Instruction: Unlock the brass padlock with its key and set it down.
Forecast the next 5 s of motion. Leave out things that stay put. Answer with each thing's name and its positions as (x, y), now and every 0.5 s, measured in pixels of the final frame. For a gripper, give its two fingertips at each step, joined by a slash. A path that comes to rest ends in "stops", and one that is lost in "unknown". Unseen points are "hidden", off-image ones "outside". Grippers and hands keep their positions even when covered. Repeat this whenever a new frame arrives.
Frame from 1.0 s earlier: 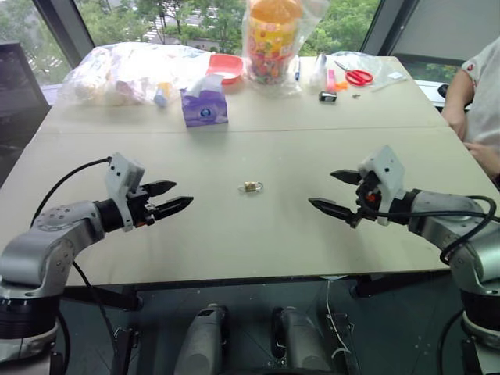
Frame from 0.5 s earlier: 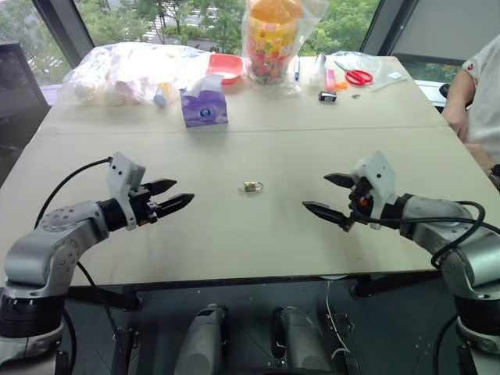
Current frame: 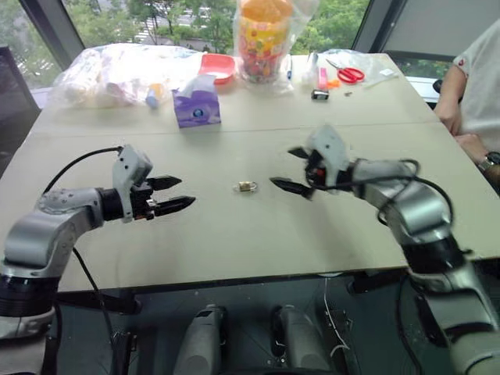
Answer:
brass padlock: (248, 187) (245, 187) (244, 189) (241, 154) (236, 148) (233, 147) (235, 152) (237, 158) (235, 156) (234, 157) (232, 160)
small silver key: (237, 188) (234, 188) (234, 190) (229, 153) (224, 147) (221, 146) (224, 151) (226, 158) (224, 156) stops
left gripper: (196, 198)/(183, 180) (193, 206)/(180, 187) (194, 206)/(180, 187) (206, 173)/(195, 162) (218, 152)/(213, 147) (223, 147)/(219, 145) (226, 152)/(223, 150) (230, 160)/(227, 156) (230, 160)/(225, 153) (233, 156)/(229, 150) (234, 156)/(232, 152)
right gripper: (269, 179)/(287, 151) (242, 202)/(248, 173) (237, 195)/(238, 184) (234, 158)/(234, 148) (229, 154)/(230, 141) (226, 153)/(227, 140) (228, 158)/(229, 145) (230, 164)/(231, 152) (228, 163)/(230, 150) (227, 163)/(229, 149) (227, 164)/(233, 141)

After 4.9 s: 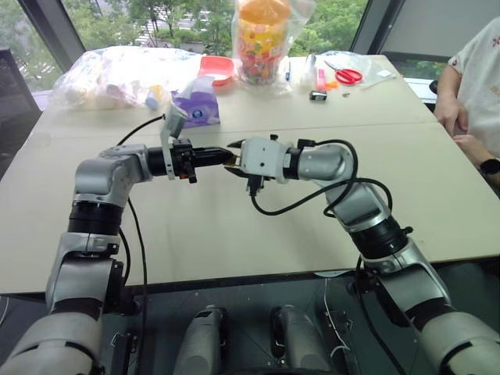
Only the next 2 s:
brass padlock: (233, 160) (229, 157) (233, 158) (238, 163) (244, 166)
right gripper: (224, 167)/(227, 145) (240, 152)/(258, 121) (242, 150)/(265, 117) (243, 160)/(263, 126) (259, 167)/(279, 135)

